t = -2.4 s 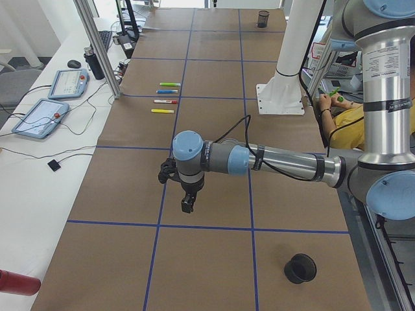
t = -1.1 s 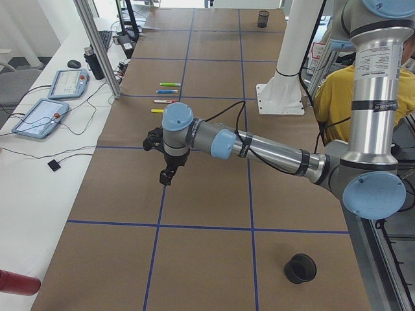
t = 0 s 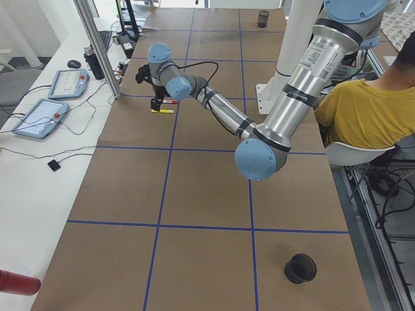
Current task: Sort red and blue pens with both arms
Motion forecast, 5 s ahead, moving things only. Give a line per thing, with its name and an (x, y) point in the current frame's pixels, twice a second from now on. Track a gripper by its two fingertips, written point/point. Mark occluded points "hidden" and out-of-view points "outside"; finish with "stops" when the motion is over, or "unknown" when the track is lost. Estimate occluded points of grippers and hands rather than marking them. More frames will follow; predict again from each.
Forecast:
left gripper: (154, 111)/(156, 109) (158, 103)/(160, 101) (162, 95)/(164, 93) (166, 96)/(167, 94) (170, 100)/(171, 97) (173, 103)/(173, 100) (174, 103)/(174, 101) (174, 104)/(174, 101) (174, 104)/(174, 102) (174, 104)/(174, 102) (173, 101)/(173, 99)

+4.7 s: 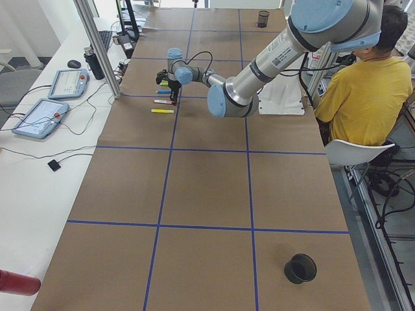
red and white marker pen: (165, 102) (163, 95) (162, 88) (160, 81) (159, 86) (160, 105) (163, 135) (193, 179) (238, 213) (286, 241) (300, 250)
left gripper: (174, 104)/(174, 102) (172, 98)/(172, 96) (170, 92)/(171, 90) (169, 85)/(169, 83) (169, 91)/(170, 89) (172, 111)/(173, 108) (176, 143)/(178, 139) (212, 187)/(214, 183) (256, 213)/(256, 209) (301, 232)/(300, 229) (311, 240)/(309, 237)

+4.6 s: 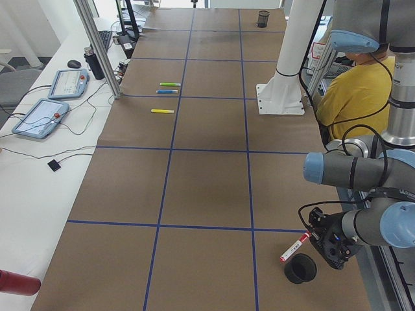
red and white marker pen: (295, 247) (301, 250) (306, 254) (309, 256) hidden hidden (300, 263) stops
left gripper: (309, 236)/(308, 233) (311, 240)/(309, 238) (313, 245)/(311, 243) (312, 249)/(309, 248) (307, 253)/(304, 252) (305, 255)/(302, 253) (304, 252)/(300, 250) (286, 249)/(283, 247) (257, 249)/(257, 246) (230, 248)/(233, 245) (214, 234)/(216, 232)
right gripper: (194, 8)/(194, 6) (194, 7)/(194, 5) (193, 6)/(193, 4) (193, 5)/(193, 4) (193, 5)/(193, 3) (193, 5)/(193, 3) (193, 5)/(193, 3) (193, 5)/(193, 4) (193, 6)/(193, 5) (193, 9)/(193, 7) (187, 27)/(187, 25)

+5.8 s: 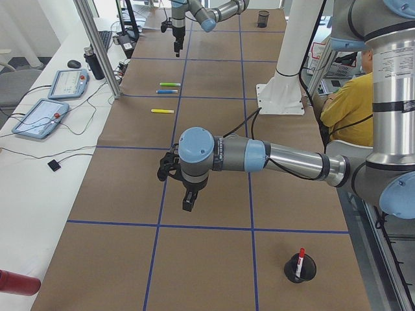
blue marker pen: (167, 91) (167, 91) (167, 91) (167, 91) (167, 91) (167, 91) (167, 91) (167, 91) (166, 91) (164, 87) (160, 75)
left gripper: (186, 211)/(189, 209) (187, 214)/(189, 213) (187, 217)/(190, 216) (187, 219)/(190, 218) (187, 219)/(190, 218) (187, 219)/(190, 218) (187, 220)/(190, 218) (187, 220)/(190, 218) (187, 220)/(190, 218) (189, 221)/(192, 220) (193, 223)/(196, 223)
right gripper: (178, 57)/(178, 54) (177, 71)/(177, 68) (177, 84)/(177, 82) (176, 92)/(176, 89) (176, 93)/(176, 90) (176, 93)/(176, 90) (176, 93)/(176, 91) (176, 93)/(176, 91) (176, 93)/(176, 91) (174, 88)/(174, 86) (170, 77)/(170, 75)

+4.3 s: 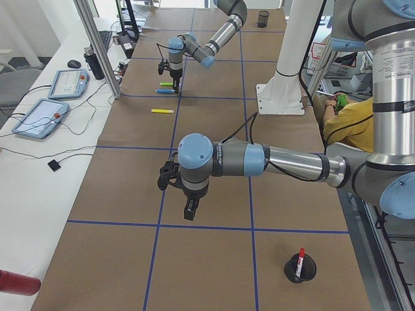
blue marker pen: (166, 91) (162, 79) (161, 64) (167, 43) (173, 21) hidden hidden hidden hidden hidden hidden
left gripper: (187, 220)/(190, 218) (192, 222)/(194, 221) (194, 225)/(197, 224) (192, 228)/(195, 227) (190, 231)/(193, 230) (189, 230)/(191, 229) (187, 229)/(190, 228) (186, 228)/(189, 227) stops
right gripper: (176, 93)/(176, 91) (172, 81)/(172, 79) (171, 66)/(171, 64) (177, 44)/(177, 42) (183, 22)/(183, 20) outside outside outside outside outside outside

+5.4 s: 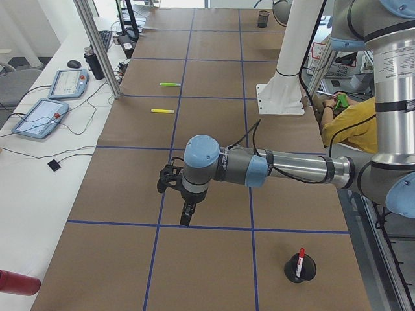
blue marker pen: (258, 3) (261, 4) (264, 5) (264, 11) (263, 16) stops
left gripper: (184, 225)/(186, 225) (182, 225)/(185, 224) (181, 224)/(184, 223) (181, 224)/(183, 223) (180, 224)/(183, 223) (181, 224)/(183, 223) (181, 224)/(184, 223) (182, 224)/(184, 224) (189, 230)/(191, 229) (193, 233)/(196, 232) (196, 235)/(198, 234)
right gripper: outside outside (268, 2)/(267, 1) (267, 6)/(266, 5) (266, 12)/(265, 10) (266, 12)/(265, 11) (265, 13)/(265, 11) (265, 14)/(265, 11) outside outside outside

